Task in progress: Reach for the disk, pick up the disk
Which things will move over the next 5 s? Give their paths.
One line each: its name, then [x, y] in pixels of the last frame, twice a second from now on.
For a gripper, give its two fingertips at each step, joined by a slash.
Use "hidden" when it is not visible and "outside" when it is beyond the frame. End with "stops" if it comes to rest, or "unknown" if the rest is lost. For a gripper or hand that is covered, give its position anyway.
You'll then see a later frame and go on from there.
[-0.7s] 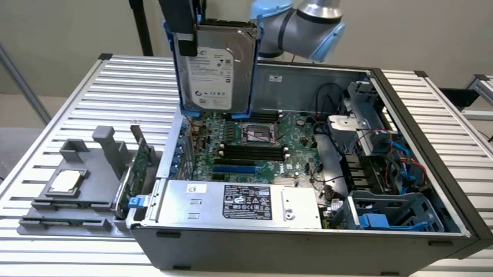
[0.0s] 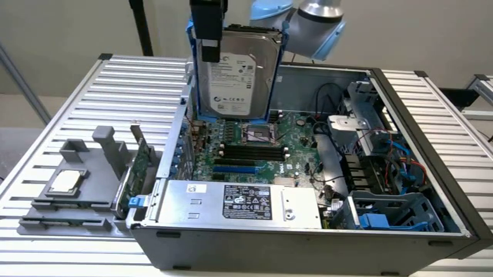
hard disk in blue caddy: [235, 75] [249, 79] [263, 84] [277, 88] [292, 93] [307, 98] [323, 104] [340, 110] [357, 117] [375, 124] [392, 132]
gripper: [211, 48]/[210, 58] [225, 51]/[224, 62] [239, 55]/[239, 66] [253, 58]/[254, 70] [268, 63]/[270, 75] [284, 67]/[286, 80] [300, 73]/[303, 86] [317, 79]/[321, 93] [335, 86]/[340, 100] [353, 94]/[359, 109] [371, 102]/[379, 117]

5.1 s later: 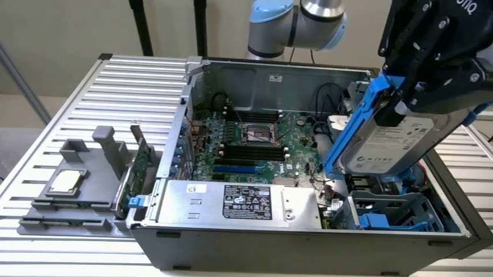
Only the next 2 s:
hard disk in blue caddy: [396, 133] [415, 141] [437, 150] [453, 155] [465, 158]
gripper: [375, 103]/[383, 119] [395, 112]/[404, 129] [416, 121]/[426, 139] [440, 126]/[452, 145] [445, 128]/[458, 147]

